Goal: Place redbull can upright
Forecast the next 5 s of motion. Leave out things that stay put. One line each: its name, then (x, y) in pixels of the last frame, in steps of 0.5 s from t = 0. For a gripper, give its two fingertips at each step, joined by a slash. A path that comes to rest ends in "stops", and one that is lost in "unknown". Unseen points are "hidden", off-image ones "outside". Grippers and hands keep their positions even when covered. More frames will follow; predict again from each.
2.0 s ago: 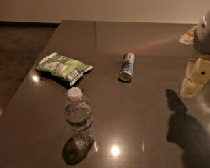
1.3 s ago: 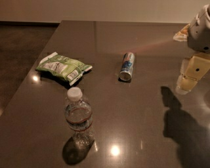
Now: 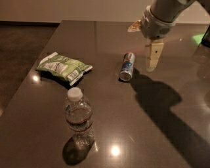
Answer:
blue and silver Red Bull can: (127, 67) (127, 67) (127, 67) (127, 67) (127, 67) (127, 67) (127, 67) (123, 64) (123, 58) (123, 52) (123, 48)
robot gripper with yellow fingers: (128, 31)/(150, 71) (120, 33)/(147, 68) (115, 38)/(147, 67) (111, 42)/(148, 66) (108, 47)/(147, 65) (109, 52)/(144, 65) (115, 60)/(136, 66) (117, 58)/(132, 63) (118, 53)/(132, 58) (118, 47)/(132, 52) (118, 43)/(132, 49)

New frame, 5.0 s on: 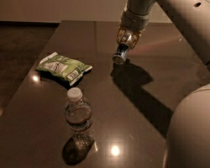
blue and silver Red Bull can: (123, 48) (126, 43) (129, 41) (131, 39) (133, 37) (132, 36) (130, 34) (130, 34) (130, 34) (130, 36) (129, 39)
robot gripper with yellow fingers: (118, 43)/(132, 49) (120, 38)/(133, 43) (122, 34)/(136, 38) (124, 34)/(137, 36) (126, 32)/(138, 34) (126, 29)/(137, 30) (123, 27)/(134, 27) (123, 27)/(134, 27) (124, 26)/(134, 26) (124, 27)/(134, 26) (123, 32)/(134, 29)

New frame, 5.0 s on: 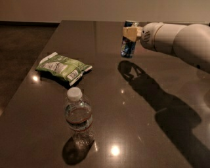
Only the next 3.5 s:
blue and silver Red Bull can: (129, 39) (128, 42) (128, 45) (128, 49) (129, 52) (129, 54) stops
robot gripper with yellow fingers: (123, 32)/(134, 29) (122, 36)/(133, 32) (121, 40)/(133, 36) (122, 44)/(134, 40) (123, 48)/(135, 44) (123, 49)/(135, 46) (121, 48)/(134, 45) (111, 52)/(148, 44)

